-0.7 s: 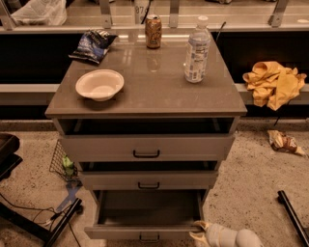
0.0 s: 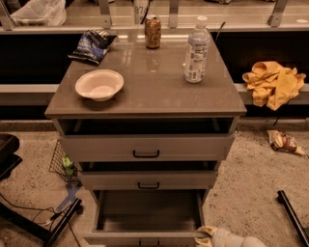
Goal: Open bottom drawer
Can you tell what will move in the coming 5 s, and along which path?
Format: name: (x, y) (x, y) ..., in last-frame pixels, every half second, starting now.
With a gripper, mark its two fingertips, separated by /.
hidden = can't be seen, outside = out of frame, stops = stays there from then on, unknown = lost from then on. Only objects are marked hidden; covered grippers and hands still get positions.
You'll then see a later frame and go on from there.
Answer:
white robot gripper with yellow fingers: (196, 230)/(195, 239) outside outside outside outside (192, 224)/(190, 228) (177, 217)/(175, 221) (168, 215)/(166, 220) (167, 220)/(166, 224) (168, 223)/(166, 228) (172, 226)/(171, 231)

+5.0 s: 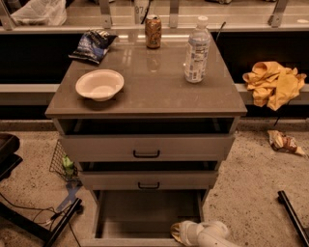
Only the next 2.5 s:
gray drawer with black handle: (149, 224) (149, 227) (149, 230) stops
white robot gripper with yellow fingers: (172, 226)/(171, 231) (177, 234)/(175, 239) outside outside outside outside

